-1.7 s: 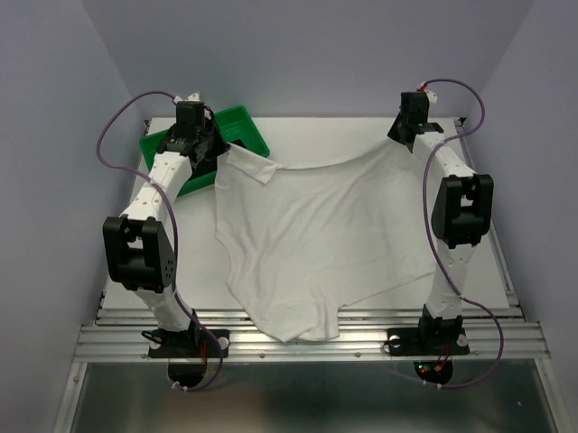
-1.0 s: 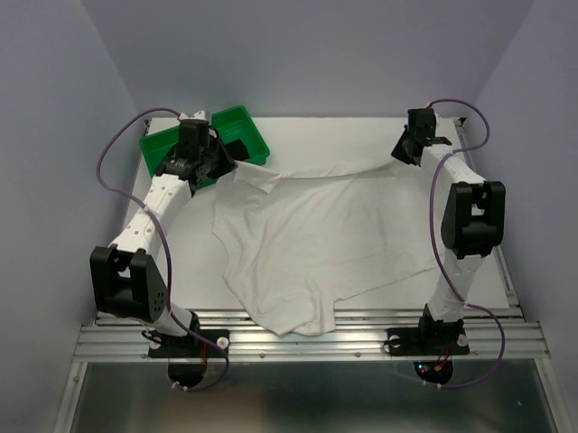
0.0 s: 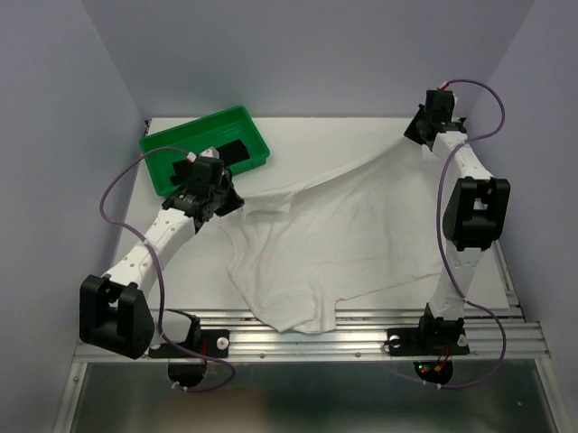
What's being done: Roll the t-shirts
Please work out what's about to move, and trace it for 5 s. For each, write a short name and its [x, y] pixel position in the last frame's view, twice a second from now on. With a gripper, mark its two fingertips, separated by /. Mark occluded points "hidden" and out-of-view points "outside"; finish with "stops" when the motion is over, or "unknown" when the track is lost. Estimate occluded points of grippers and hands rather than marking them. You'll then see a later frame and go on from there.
white t-shirt: [337, 235] [334, 235] [334, 237] [335, 242] [336, 247] stops
robot's left gripper: [242, 202]/[242, 202] [244, 182]/[244, 182] [246, 188]/[246, 188] [250, 217]/[250, 217] [251, 228]/[251, 228] [249, 238]/[249, 238] [243, 255]/[256, 249] [243, 223]/[257, 219] stops
robot's right gripper: [411, 134]/[411, 134] [403, 140]/[403, 140] [404, 155]/[404, 155] [410, 168]/[410, 168] [414, 178]/[414, 178] [418, 184]/[418, 184] [417, 195]/[425, 200] [393, 179]/[408, 186] [304, 247]/[316, 248] [290, 252]/[298, 253] [286, 250]/[291, 251]

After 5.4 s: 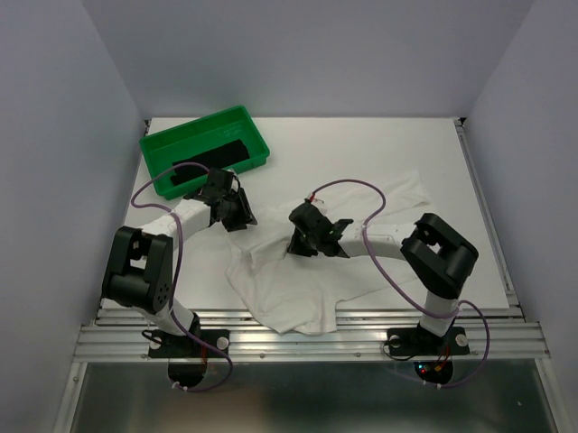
robot's right gripper: [289, 249]/[289, 249] [293, 253]/[293, 253] [309, 259]/[309, 259] [303, 262]/[313, 262] [254, 277]/[274, 273] [255, 268]/[256, 267] [263, 269]/[263, 269] [276, 280]/[287, 277] [307, 251]/[320, 252] [307, 254]/[307, 254] [312, 251]/[312, 251]

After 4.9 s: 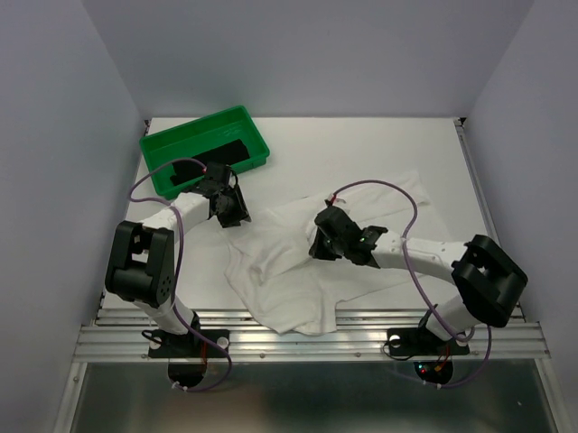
white t-shirt: [337, 251] [337, 251] [337, 251] [337, 251] [337, 251] [337, 252] [337, 252] [337, 252] [338, 248] [339, 237] [338, 227]
robot's left gripper: [240, 223]/[250, 220] [240, 225]/[250, 221] [240, 225]/[249, 221] [239, 226]/[248, 222] [239, 226]/[248, 222] [238, 226]/[248, 222] [234, 221]/[244, 218] [248, 235]/[258, 232] [250, 239]/[259, 236] [248, 215]/[257, 212] [243, 202]/[253, 200]
robot's right gripper: [311, 251]/[311, 251] [317, 260]/[322, 261] [316, 251]/[321, 251] [259, 283]/[272, 279] [268, 279]/[268, 279] [270, 294]/[281, 288] [291, 260]/[307, 256] [366, 208]/[379, 212] [399, 192]/[411, 198] [406, 177]/[417, 184] [403, 167]/[417, 175]

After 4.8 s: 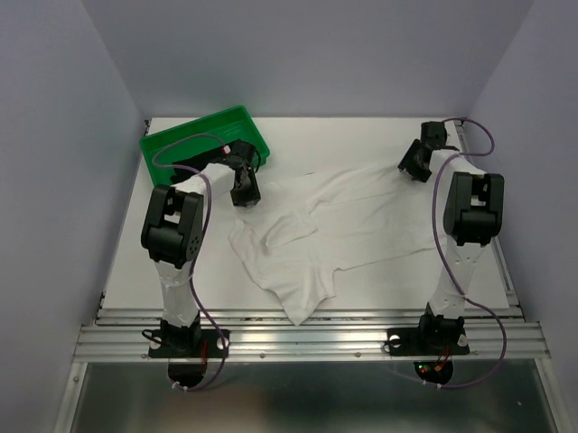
robot's left gripper: [246, 205]/[255, 203] [254, 210]/[266, 208] [264, 267]/[275, 264] [240, 211]/[251, 206] [221, 191]/[231, 188] [207, 189]/[217, 186] [209, 189]/[219, 185] [239, 217]/[249, 214] [245, 220]/[256, 217] [240, 205]/[250, 203] [268, 243]/[280, 241]
robot's right gripper: [403, 171]/[415, 178] [413, 167]/[430, 177] [401, 220]/[417, 230] [398, 221]/[414, 231] [399, 215]/[415, 226] [400, 215]/[415, 226] [400, 215]/[415, 226] [399, 217]/[415, 227] [396, 222]/[413, 233] [396, 217]/[412, 228] [402, 210]/[421, 223]

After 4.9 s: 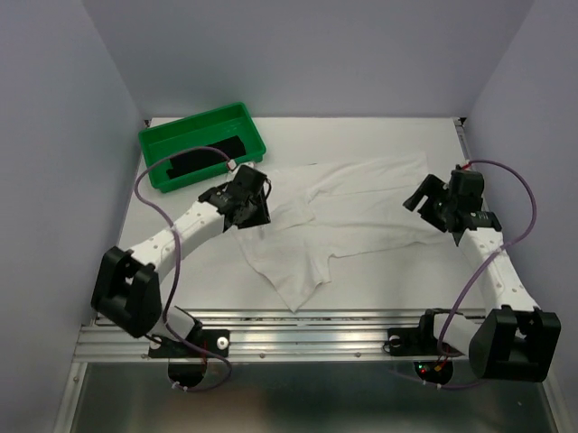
robot's left gripper: [254, 223]/[266, 220] [282, 300]/[300, 298] [288, 308]/[305, 304] [284, 305]/[300, 301] [297, 299]/[297, 299] [294, 282]/[294, 282] [286, 279]/[286, 279] [283, 276]/[283, 276] [279, 276]/[279, 276] [279, 277]/[279, 277] [269, 225]/[269, 225]
robot's right gripper: [403, 203]/[423, 216] [401, 217]/[420, 230] [400, 218]/[420, 231] [400, 220]/[419, 233] [399, 226]/[419, 240] [411, 241]/[428, 260] [433, 247]/[443, 263] [442, 231]/[448, 240] [443, 234]/[443, 234] [443, 245]/[443, 245] [449, 231]/[449, 231]

